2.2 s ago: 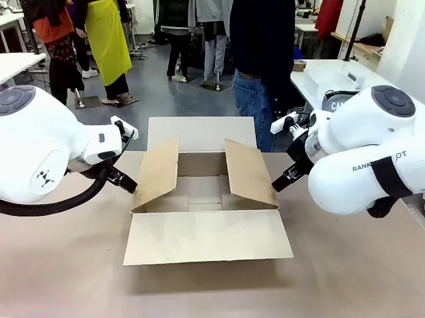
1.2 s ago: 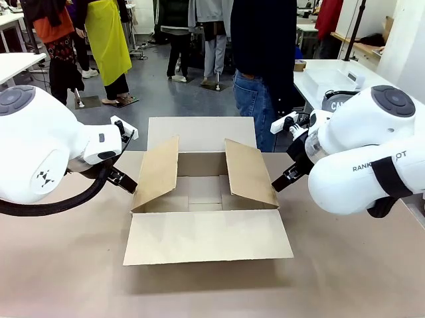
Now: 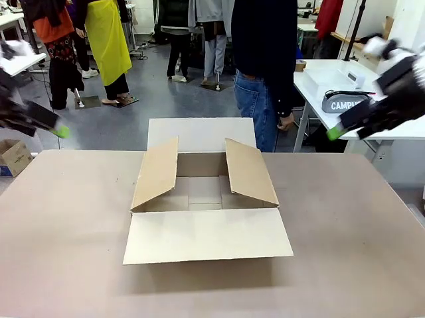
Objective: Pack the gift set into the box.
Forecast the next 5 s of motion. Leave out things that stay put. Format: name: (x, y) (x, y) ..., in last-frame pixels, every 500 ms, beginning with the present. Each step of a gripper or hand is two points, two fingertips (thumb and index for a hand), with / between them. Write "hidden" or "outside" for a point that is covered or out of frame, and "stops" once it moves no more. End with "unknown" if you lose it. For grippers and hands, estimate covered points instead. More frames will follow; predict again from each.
small white box: (355, 79) (355, 79) (355, 79) (352, 68) (341, 60) hidden hidden hidden hidden hidden hidden
hand on the right: outside (317, 54)/(324, 52) (337, 67)/(350, 65) (349, 67)/(361, 63) (336, 60)/(346, 53) (326, 73)/(336, 69) outside outside outside (323, 76)/(333, 73) outside
robot's left gripper: (67, 136)/(38, 133) outside outside outside (80, 90)/(78, 112) (129, 121)/(115, 133) (176, 166)/(148, 164) (179, 164)/(150, 162) (187, 160)/(155, 158) (184, 162)/(151, 155) (181, 172)/(148, 166)
robot's right gripper: (356, 138)/(329, 137) outside outside outside (309, 150)/(277, 140) (282, 170)/(250, 168) stops

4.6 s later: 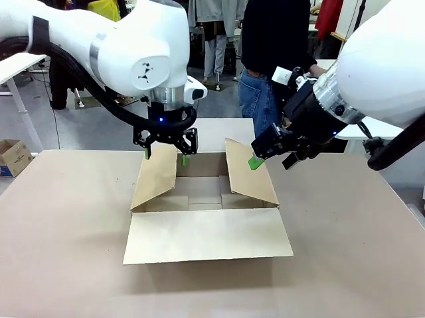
hand on the left: (281, 127)/(287, 131) (275, 127)/(282, 131) (271, 128)/(278, 132) (276, 128)/(283, 131) (280, 127)/(287, 130) (276, 126)/(283, 129) outside outside outside outside outside
hand on the right: (323, 77)/(333, 75) outside outside (330, 72)/(339, 67) (325, 77)/(335, 74) (331, 72)/(340, 70) outside outside outside outside outside
robot's left gripper: (184, 165)/(151, 158) (179, 172)/(145, 165) (164, 158)/(129, 150) (135, 154)/(98, 149) (121, 166)/(85, 172) (121, 174)/(89, 185) stops
robot's right gripper: (285, 168)/(252, 166) (284, 168)/(252, 166) (284, 168)/(252, 166) (284, 168)/(252, 166) (284, 168)/(252, 166) (284, 168)/(252, 166) (262, 155)/(226, 160) (250, 147)/(215, 158) (259, 165)/(228, 175) (261, 168)/(231, 178) (288, 141)/(254, 149)

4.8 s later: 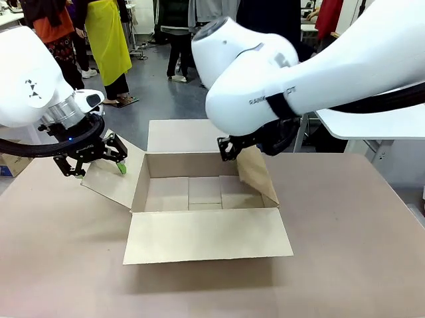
white plastic basket: hidden hidden hidden (313, 81) (289, 90) (274, 97) (251, 86) (225, 117) (202, 177) (204, 186) (204, 186)
grey CAMPUS pencil case: hidden hidden hidden (306, 74) (280, 85) (262, 93) (239, 77) (211, 108) (185, 171) (187, 185) (187, 185)
small white box: hidden hidden hidden hidden (302, 82) (292, 92) (275, 84) (253, 113) (232, 169) (230, 183) (230, 183)
hand on the left: outside outside (319, 61)/(322, 69) (298, 70)/(299, 80) (259, 77)/(261, 90) (240, 83)/(238, 97) (217, 65)/(209, 77) (189, 92)/(175, 104) (162, 152)/(143, 168) (169, 162)/(144, 187) (209, 97)/(211, 105)
hand on the right: outside outside (310, 53)/(318, 50) (310, 59)/(319, 58) (306, 71)/(313, 74) (303, 80)/(309, 85) (292, 73)/(296, 83) (269, 102)/(277, 114) (242, 156)/(259, 168) (237, 159)/(258, 179) (235, 111)/(239, 119)
robot's right gripper: (273, 154)/(241, 164) (318, 136)/(281, 142) (328, 164)/(293, 161) (327, 159)/(292, 157) stops

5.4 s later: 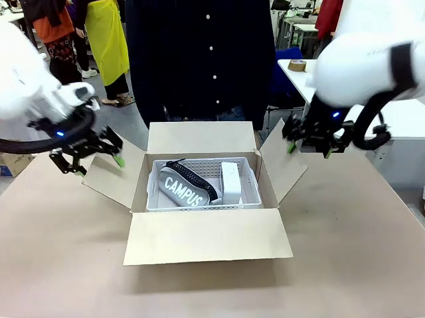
hand on the left: outside outside outside (144, 140)/(130, 143) (154, 158)/(145, 165) (133, 173)/(130, 195) (113, 188)/(116, 225) (157, 189)/(144, 215) (165, 162)/(138, 184) (186, 149)/(161, 158) (186, 150)/(161, 162)
hand on the right: (256, 141)/(259, 148) outside (258, 142)/(260, 149) (254, 125)/(258, 130) (254, 151)/(260, 158) (251, 153)/(263, 162) (248, 154)/(267, 166) (240, 156)/(220, 146) (230, 168)/(246, 173) (239, 181)/(256, 198) (232, 158)/(250, 175)
robot's left gripper: (121, 166)/(90, 178) (10, 141)/(14, 175) (18, 137)/(21, 171) (16, 137)/(18, 170) (16, 137)/(18, 171) (16, 137)/(18, 171) (16, 137)/(18, 171) (16, 137)/(18, 171) (16, 137)/(18, 171) (16, 137)/(18, 171) (48, 134)/(52, 161)
robot's right gripper: (326, 156)/(291, 150) (414, 167)/(402, 132) (408, 161)/(394, 127) (412, 161)/(398, 127) (412, 161)/(398, 128) (412, 161)/(398, 128) (412, 161)/(398, 128) (412, 161)/(398, 128) (412, 161)/(398, 128) (412, 161)/(398, 128) (378, 158)/(363, 131)

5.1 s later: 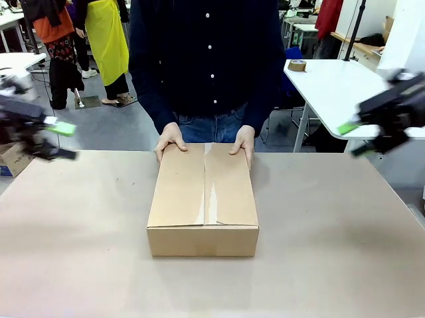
hand on the left: (186, 150)/(161, 163) (186, 150)/(161, 163) (186, 150)/(161, 163) (186, 150)/(161, 163) (186, 150)/(161, 163) (186, 150)/(161, 163) (186, 150)/(161, 163) (183, 147)/(161, 158) (191, 140)/(181, 146) outside outside
hand on the right: (231, 153)/(249, 171) (231, 152)/(249, 168) (231, 152)/(249, 168) (231, 152)/(249, 168) (232, 152)/(249, 168) (232, 152)/(249, 168) (232, 152)/(249, 168) (234, 149)/(248, 162) (229, 140)/(237, 146) (252, 117)/(258, 118) (292, 87)/(301, 85)
robot's left gripper: (74, 133)/(78, 155) (127, 140)/(131, 141) (141, 131)/(142, 121) (163, 158)/(164, 139) (174, 171)/(175, 152) (181, 185)/(182, 164) (182, 192)/(183, 169) stops
robot's right gripper: (348, 156)/(333, 134) (281, 163)/(271, 158) (258, 147)/(256, 153) (244, 148)/(244, 160) (225, 158)/(230, 183) (222, 171)/(227, 195) (227, 173)/(229, 194) stops

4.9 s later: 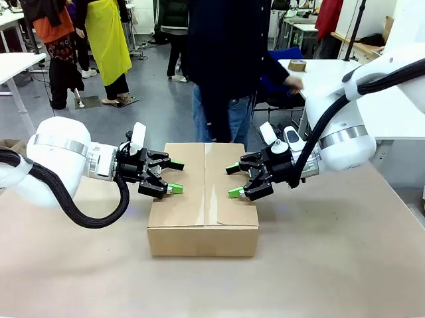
brown tape roll: (297, 66) (297, 66) (304, 66) (263, 61) (227, 71) (231, 90) (215, 111) (210, 121) stops
hand on the left: outside (267, 119)/(273, 121) (288, 86)/(284, 93) (263, 58)/(267, 67) (207, 64)/(211, 68) (207, 68)/(204, 63) (213, 181)/(206, 189) (210, 233)/(201, 241) (218, 240)/(205, 250) (229, 234)/(211, 249) (240, 229)/(217, 248)
hand on the right: (292, 91)/(301, 89) (292, 69)/(300, 65) (301, 61)/(308, 60) (271, 63)/(266, 71) (228, 58)/(236, 72) (236, 71)/(236, 86) (214, 100)/(223, 114) (208, 114)/(219, 127) (207, 117)/(218, 129) stops

